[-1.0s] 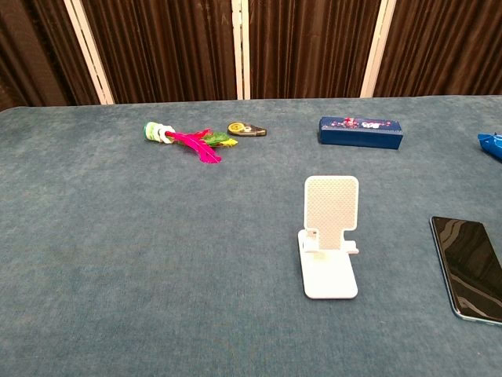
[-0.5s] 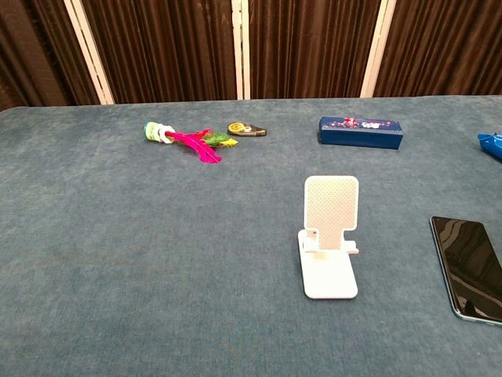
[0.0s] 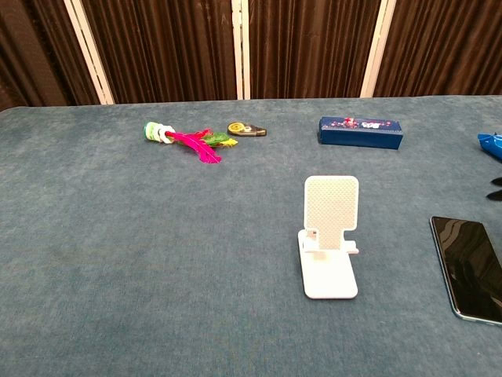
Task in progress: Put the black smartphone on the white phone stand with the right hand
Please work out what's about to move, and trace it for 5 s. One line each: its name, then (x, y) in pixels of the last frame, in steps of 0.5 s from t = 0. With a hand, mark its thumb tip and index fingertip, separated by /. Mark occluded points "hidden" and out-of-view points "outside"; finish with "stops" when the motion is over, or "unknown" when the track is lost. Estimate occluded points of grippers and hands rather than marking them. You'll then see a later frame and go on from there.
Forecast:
black smartphone: (473, 268) (473, 268) (473, 268) (468, 266) (450, 261) (447, 260) (446, 259) (446, 259) (449, 260) (464, 264) (475, 233)
right five-fingered robot hand: (500, 263)/(486, 196) (500, 282)/(464, 214) (500, 296)/(445, 224) (497, 299)/(420, 221) (477, 292)/(391, 211) (487, 279)/(391, 207) (500, 277)/(392, 231) (500, 278)/(395, 241) (499, 282)/(396, 254) (498, 281)/(406, 258) (500, 255)/(429, 230)

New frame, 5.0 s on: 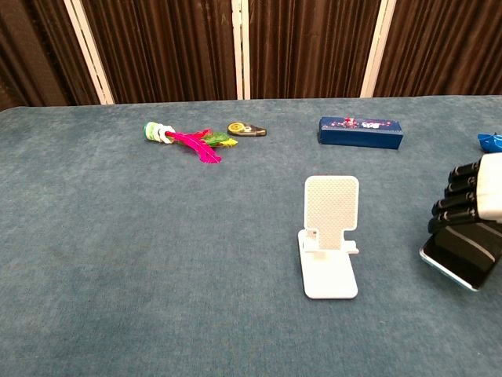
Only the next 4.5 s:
black smartphone: (475, 233) (475, 170) (409, 147) (360, 154) (351, 175) (342, 180) (340, 183) stops
right five-fingered robot hand: (500, 255)/(429, 230) (500, 192)/(430, 174) (439, 174)/(366, 163) (384, 188)/(316, 185) (375, 212)/(309, 214) (367, 217)/(301, 220) (365, 220)/(298, 224) (370, 221)/(293, 229) (379, 215)/(280, 223) (431, 118)/(305, 112)

